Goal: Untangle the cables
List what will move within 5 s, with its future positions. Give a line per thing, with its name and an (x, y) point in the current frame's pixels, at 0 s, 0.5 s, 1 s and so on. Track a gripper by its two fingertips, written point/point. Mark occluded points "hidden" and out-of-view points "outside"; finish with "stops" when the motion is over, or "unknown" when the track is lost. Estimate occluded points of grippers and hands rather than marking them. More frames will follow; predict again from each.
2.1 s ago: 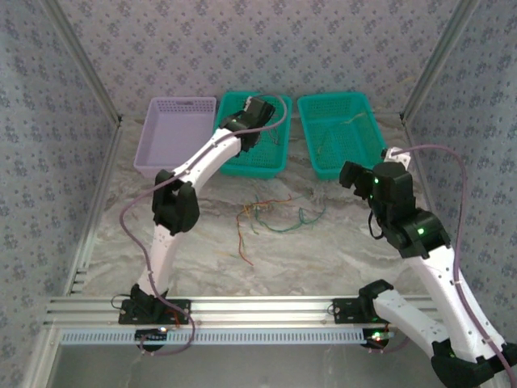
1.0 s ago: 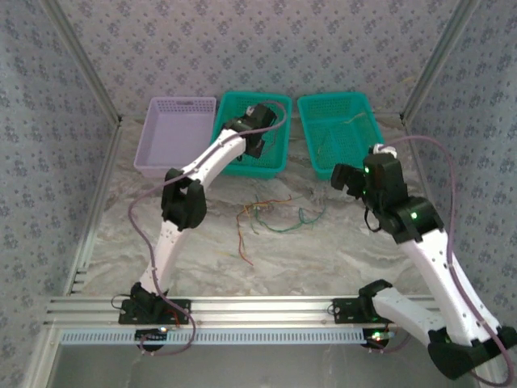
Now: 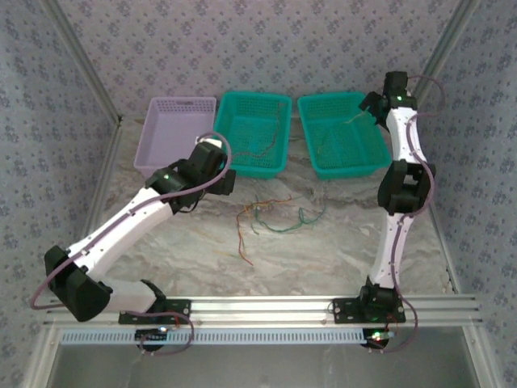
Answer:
yellow cable: (356, 117) (356, 117) (354, 118) (346, 125) (337, 131) (330, 137) (330, 144) (332, 146) (336, 136) (339, 132) (339, 132)
robot's right gripper: (369, 107)/(389, 124) (375, 101)/(387, 117) (377, 105)/(377, 105) (367, 94)/(367, 94) (352, 114)/(352, 114) (335, 127)/(335, 127) (335, 139)/(335, 139) (338, 144)/(341, 145) (331, 135)/(350, 139) (348, 99)/(371, 111) (331, 128)/(363, 138)

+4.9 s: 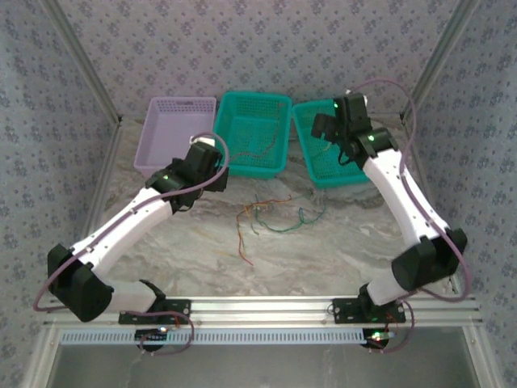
teal plastic basket: (339, 142) (339, 142) (339, 142) (339, 142) (339, 142) (339, 142) (339, 142) (339, 141) (335, 137) (330, 133) (330, 133)
red-orange cable: (251, 220) (251, 220) (251, 220) (251, 220) (251, 220) (251, 220) (251, 220) (251, 219) (248, 214) (245, 207) (245, 207)
yellow cable: (265, 217) (265, 217) (265, 217) (265, 217) (265, 217) (265, 217) (265, 217) (264, 216) (261, 212) (257, 205) (257, 205)
green cable: (289, 219) (289, 219) (289, 219) (289, 219) (289, 219) (289, 219) (289, 219) (289, 218) (285, 213) (280, 205) (280, 205)
robot's left gripper: (186, 167)/(218, 171) (185, 166)/(217, 171) (185, 165)/(217, 171) (181, 164)/(213, 169) (179, 163)/(211, 167) (183, 167)/(216, 170) (176, 178)/(210, 181) (173, 184)/(207, 187) (177, 188)/(210, 192) (178, 192)/(211, 195) (179, 192)/(212, 195)
robot's right gripper: (323, 124)/(355, 132) (344, 118)/(369, 130) (348, 102)/(367, 115) (324, 107)/(348, 114) (297, 141)/(327, 143) (297, 221)/(325, 221) (281, 238)/(305, 241) (287, 234)/(300, 239) (286, 225)/(297, 232) (285, 206)/(299, 213) (285, 205)/(298, 213)

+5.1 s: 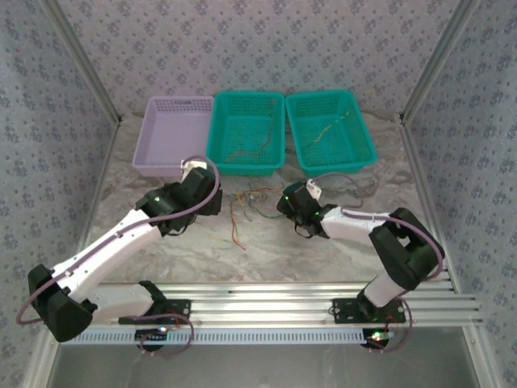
yellow cable: (257, 205) (257, 205) (257, 205) (259, 206) (263, 205) (267, 199) (260, 199) (255, 200) (252, 201) (248, 202) (245, 203)
green cable: (279, 205) (279, 204) (279, 204) (281, 205) (288, 201) (298, 193) (293, 191) (288, 193) (286, 195) (283, 195) (279, 197)
robot's left gripper: (179, 192)/(212, 195) (179, 191)/(212, 195) (177, 192)/(211, 195) (177, 194)/(210, 197) (190, 197)/(223, 201) (214, 199)/(243, 203) (232, 207)/(253, 209) (239, 209)/(256, 209) (237, 209)/(250, 207) (242, 209)/(246, 208) (242, 207)/(242, 207)
robot's right gripper: (285, 203)/(297, 211) (283, 202)/(292, 208) (286, 205)/(291, 209) (290, 207)/(290, 207) (303, 192)/(303, 192) (317, 181)/(317, 181) (310, 178)/(310, 179) (304, 182)/(305, 182) (303, 184)/(303, 184) (300, 183)/(300, 183) (296, 186)/(296, 186)

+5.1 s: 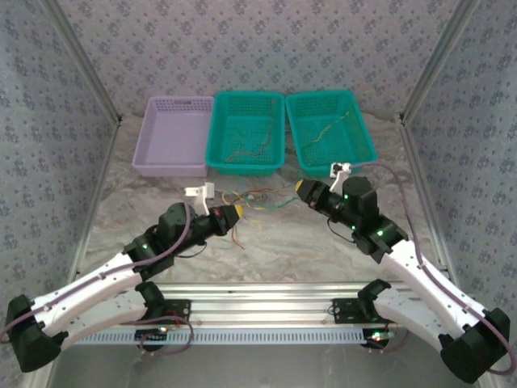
yellow cable: (245, 204) (236, 217) (231, 209) (227, 200) (228, 190) (230, 193) (232, 193) stops
green cable: (278, 197) (257, 218) (252, 213) (247, 208) (251, 191) (256, 197) (263, 197) (260, 197) (261, 196) (261, 198) (273, 200)
robot's left gripper: (240, 208)/(240, 208) (228, 216)/(228, 216) (224, 207)/(224, 206) (218, 195)/(218, 195) (218, 184)/(219, 184) (220, 185)/(220, 185) (220, 188)/(220, 188) (221, 188)/(221, 187) (221, 187)/(221, 187) (223, 189)/(223, 189) (222, 191)/(222, 191)
robot's right gripper: (297, 185)/(302, 188) (303, 183)/(316, 191) (278, 201)/(292, 206) (284, 214)/(295, 219) (294, 209)/(301, 216) (293, 194)/(295, 202) (295, 188)/(295, 195) (299, 189)/(299, 196) (296, 187)/(296, 195) (292, 183)/(292, 191) (292, 182)/(292, 182)

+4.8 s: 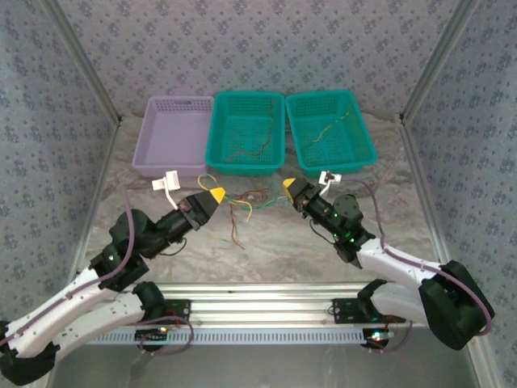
yellow cable: (233, 196) (228, 198) (219, 197) (207, 193) (200, 191) (240, 146) (302, 94) (319, 126) (319, 147) stops
green cable: (262, 200) (290, 201) (311, 195) (323, 183) (340, 183) (347, 201) (346, 228) (346, 233) (345, 233) (342, 227) (330, 197)
robot's left gripper: (224, 191)/(224, 191) (212, 198)/(212, 198) (187, 200)/(188, 200) (174, 196)/(174, 196) (161, 191)/(162, 191) (222, 152)/(222, 152) (297, 78)/(297, 79) (318, 124)/(318, 124) (310, 131)/(324, 135) (310, 105)/(336, 112) (271, 76)/(305, 85)
robot's right gripper: (285, 182)/(285, 184) (341, 176)/(341, 176) (384, 173)/(384, 174) (392, 174)/(392, 174) (391, 175)/(391, 175) (395, 181)/(395, 181) (395, 206)/(395, 207) (395, 211)/(395, 212) (393, 212)/(393, 213) (391, 209)/(392, 210) (377, 174)/(378, 174)

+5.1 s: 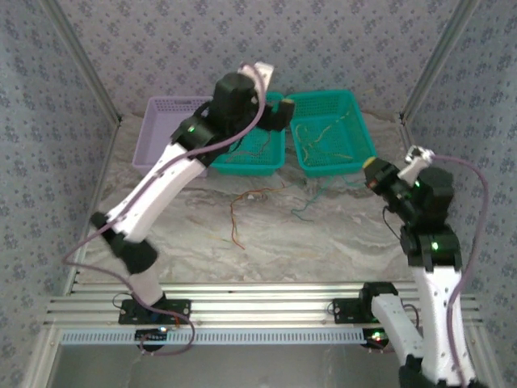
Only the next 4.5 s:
green cable: (327, 192) (281, 136) (223, 123) (195, 139) (191, 154) (189, 166) (190, 171) (190, 174) (189, 172) (188, 168)
robot's left gripper: (252, 91)/(287, 102) (172, 147)/(209, 152) (152, 182)/(188, 181) (150, 183)/(186, 182) (152, 184)/(187, 183) (152, 184)/(187, 182) (161, 188)/(194, 185) (167, 212)/(193, 198) (173, 200)/(190, 190) (183, 182)/(184, 181)
robot's right gripper: (367, 161)/(368, 162) (293, 102)/(294, 102) (227, 76)/(228, 76) (203, 106)/(204, 106) (204, 118)/(204, 118) (202, 130)/(211, 131) (197, 117)/(222, 119) (241, 86)/(272, 87) (265, 133)/(297, 126) (279, 151)/(312, 143)

